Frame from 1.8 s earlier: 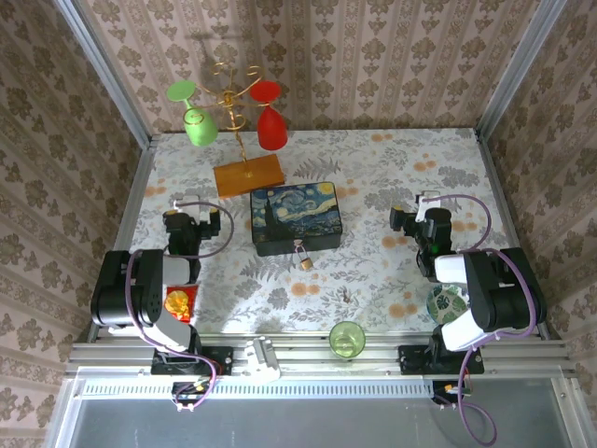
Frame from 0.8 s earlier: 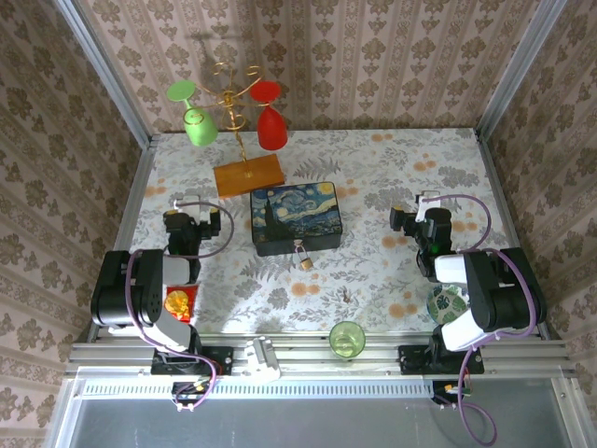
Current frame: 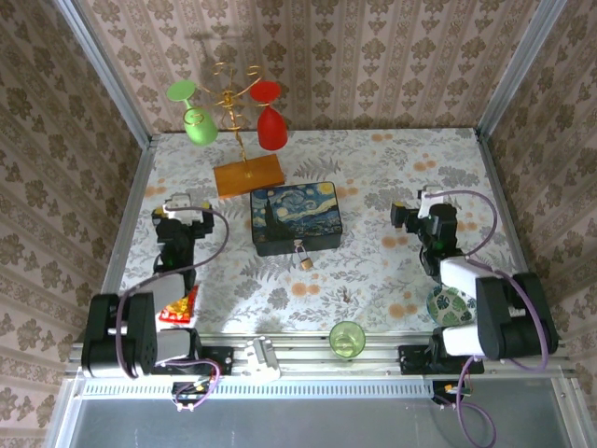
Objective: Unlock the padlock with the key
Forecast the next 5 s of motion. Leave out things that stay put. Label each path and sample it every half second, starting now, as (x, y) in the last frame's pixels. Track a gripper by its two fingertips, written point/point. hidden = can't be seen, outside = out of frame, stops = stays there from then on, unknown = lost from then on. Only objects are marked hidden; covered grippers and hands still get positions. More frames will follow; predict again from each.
robot's left gripper: (168, 207)/(203, 205) (186, 209)/(216, 201) (242, 222)/(269, 228) (286, 248)/(314, 257) (287, 244)/(318, 248) (294, 240)/(326, 242) (294, 237)/(326, 239) (296, 239)/(327, 241) (296, 236)/(327, 239) stops
robot's right gripper: (399, 203)/(432, 202) (379, 211)/(412, 208) (354, 259)/(386, 251) (340, 289)/(368, 280) (336, 293)/(358, 284) (345, 293)/(357, 288) (346, 290)/(357, 286) (344, 296)/(354, 294) stops

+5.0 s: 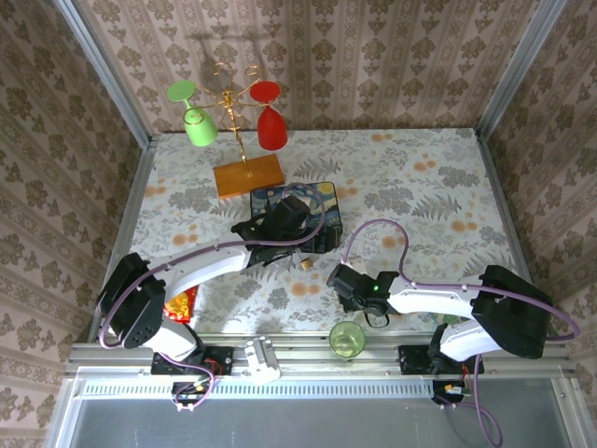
robot's left gripper: (300, 235)/(330, 237) (301, 233)/(331, 236) (302, 232)/(332, 234) (299, 230)/(329, 231) (285, 229)/(315, 228) (276, 232)/(305, 233) (266, 233)/(295, 235) (269, 234)/(297, 236) (270, 235)/(297, 237) (270, 236)/(298, 238) (282, 225)/(306, 228)
robot's right gripper: (348, 296)/(355, 295) (349, 299)/(356, 298) (353, 300)/(355, 299) (349, 288)/(351, 287) (344, 277)/(346, 277) (340, 264)/(343, 263) (333, 259)/(342, 255) (341, 266)/(352, 263) (341, 267)/(348, 266) (342, 269)/(342, 269) (344, 252)/(344, 252)

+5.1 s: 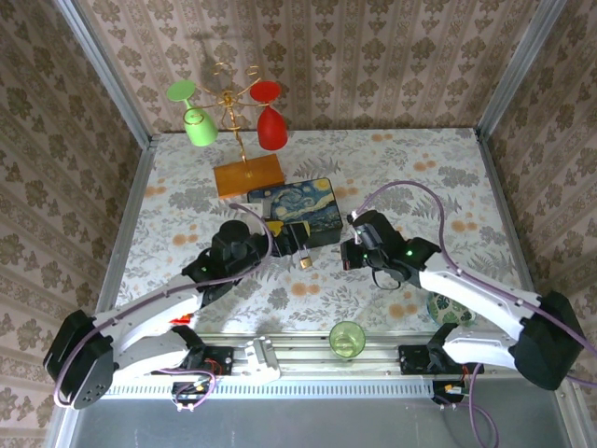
robot's left gripper: (283, 223)/(306, 225) (295, 221)/(308, 210) (304, 225)/(312, 215) (307, 221)/(311, 217) (308, 222)/(308, 221) (312, 215)/(312, 215) (325, 227)/(325, 227) stops
robot's right gripper: (343, 249)/(344, 249) (336, 225)/(337, 225) (322, 219)/(322, 219) (316, 223)/(317, 223) (316, 226)/(317, 226) (340, 213)/(355, 209) (332, 227)/(335, 220) (326, 235)/(326, 229) (324, 239)/(324, 234) stops

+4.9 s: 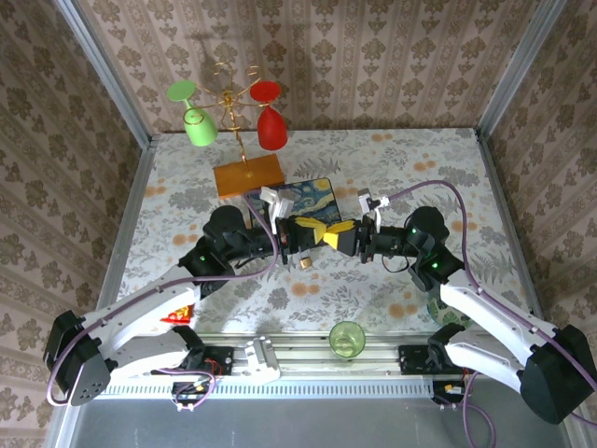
small silver key: (325, 233) (322, 233) (335, 236) (342, 244) (345, 248) (345, 248) (345, 249) (345, 252) (345, 255) stops
robot's left gripper: (325, 228)/(325, 228) (307, 215)/(322, 234) (286, 233)/(310, 233) (291, 252)/(314, 250) (289, 257)/(307, 254) (296, 256)/(311, 254) (303, 256)/(310, 255) (303, 257)/(311, 256) (308, 256)/(311, 255) (307, 257)/(313, 255) (303, 257)/(307, 256)
robot's right gripper: (325, 236)/(325, 234) (325, 235)/(325, 235) (340, 240)/(340, 240) (345, 247)/(346, 247) (347, 251)/(347, 251) (346, 252)/(347, 252) (347, 252)/(347, 252) (347, 255)/(347, 255) (347, 257)/(347, 257) stops

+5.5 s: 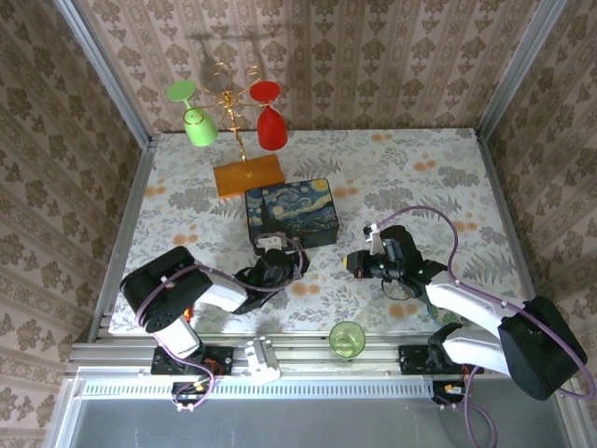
small silver key: (343, 259) (343, 259) (343, 259) (343, 259) (328, 270) (318, 268) (313, 261) (313, 259) stops
robot's left gripper: (299, 258)/(306, 255) (292, 256)/(299, 253) (296, 256)/(300, 254) (301, 253)/(302, 252) (300, 249)/(300, 249) stops
robot's right gripper: (345, 261)/(345, 261) (344, 261)/(345, 261) (344, 261)/(345, 261) (344, 261)/(345, 261) (332, 273)/(333, 273) (319, 269)/(319, 269) (318, 262)/(318, 262) (319, 260)/(319, 261) (318, 259)/(318, 260) stops

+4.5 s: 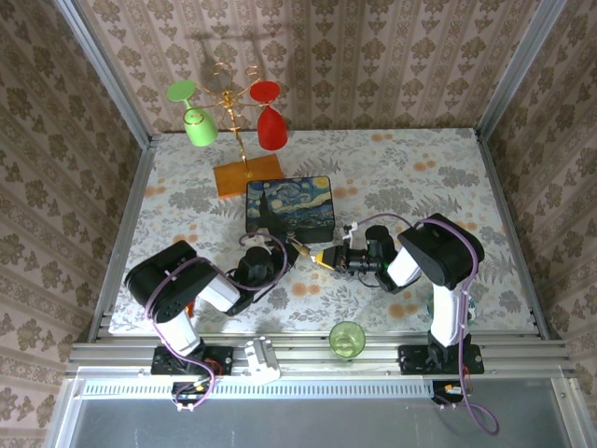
robot's left gripper: (298, 247)/(298, 247) (297, 247)/(298, 247) (297, 246)/(298, 245) (295, 250)/(298, 247) (294, 250)/(302, 245) (312, 243)/(318, 241) (302, 244)/(310, 244) (305, 249)/(310, 249) stops

